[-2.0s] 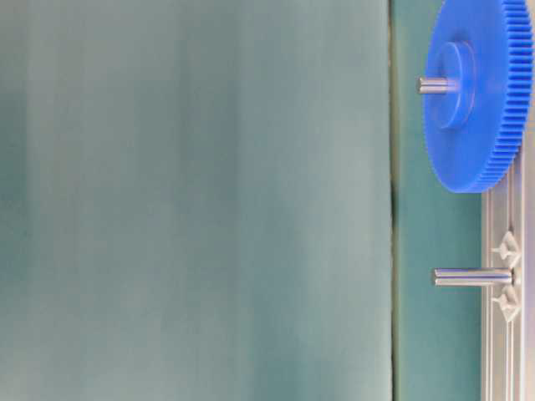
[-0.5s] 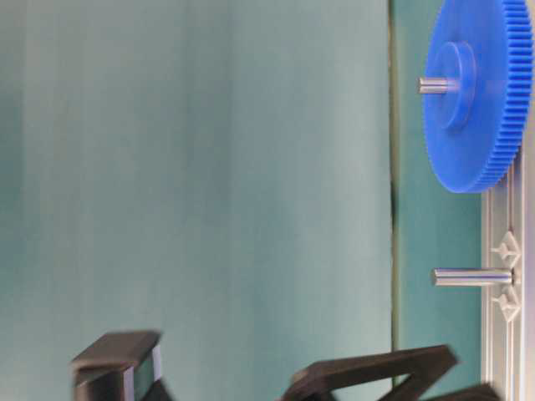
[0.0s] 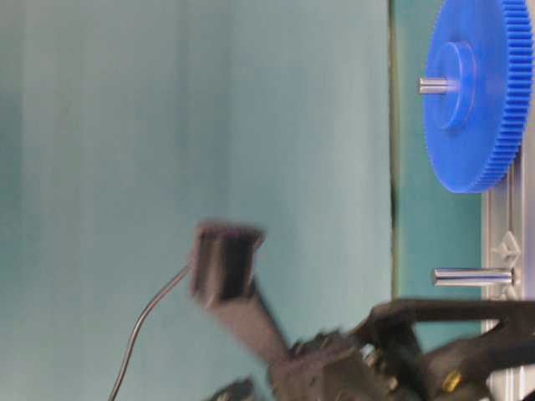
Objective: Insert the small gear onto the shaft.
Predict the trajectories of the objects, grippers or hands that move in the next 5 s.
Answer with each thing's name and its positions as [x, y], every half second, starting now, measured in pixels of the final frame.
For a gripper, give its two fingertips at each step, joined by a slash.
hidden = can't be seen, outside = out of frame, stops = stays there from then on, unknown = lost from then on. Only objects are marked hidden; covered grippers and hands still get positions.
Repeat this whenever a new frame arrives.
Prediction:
small blue gear: hidden hidden hidden hidden hidden hidden hidden [532, 246] [418, 297] [256, 298] [318, 290]
black robot gripper: outside outside outside outside outside outside outside [533, 282]/[531, 261] [399, 308]/[374, 288] [243, 303]/[233, 291] [307, 291]/[295, 282]

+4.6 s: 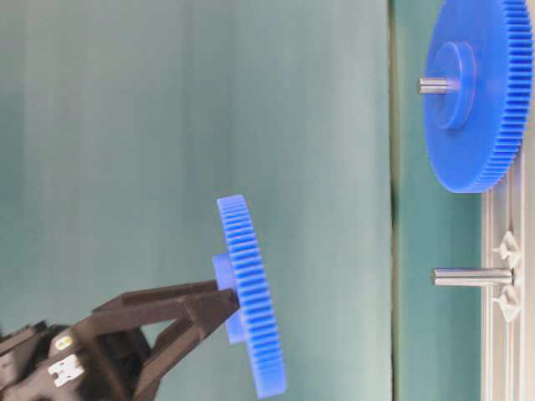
small blue gear: [251, 297] [342, 287] [404, 277] [423, 265] [433, 269] [434, 280] [433, 280] [430, 279] [436, 279] [476, 280] [476, 279]
black robot gripper: [237, 301]/[227, 289] [332, 288]/[319, 280] [398, 273]/[383, 269] [420, 255]/[405, 253] [430, 261]/[414, 260] [433, 276]/[413, 275] [431, 276]/[411, 274] [426, 275]/[407, 274] [426, 276]/[411, 274] [449, 283]/[438, 279] [424, 290]/[412, 285]

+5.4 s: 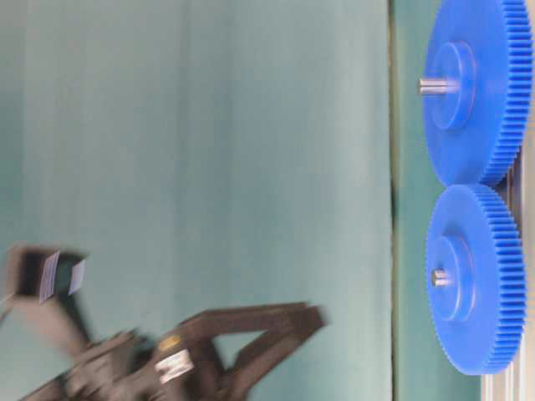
small blue gear: [476, 279] [476, 279] [477, 279] [478, 279] [484, 279] [492, 278] stops
black robot gripper: [324, 317]/[308, 310] [356, 311]/[346, 304] [439, 284]/[430, 281] [439, 282]/[430, 278] [441, 251]/[432, 247] [402, 241]/[396, 232] [311, 272]/[314, 254] outside outside outside outside

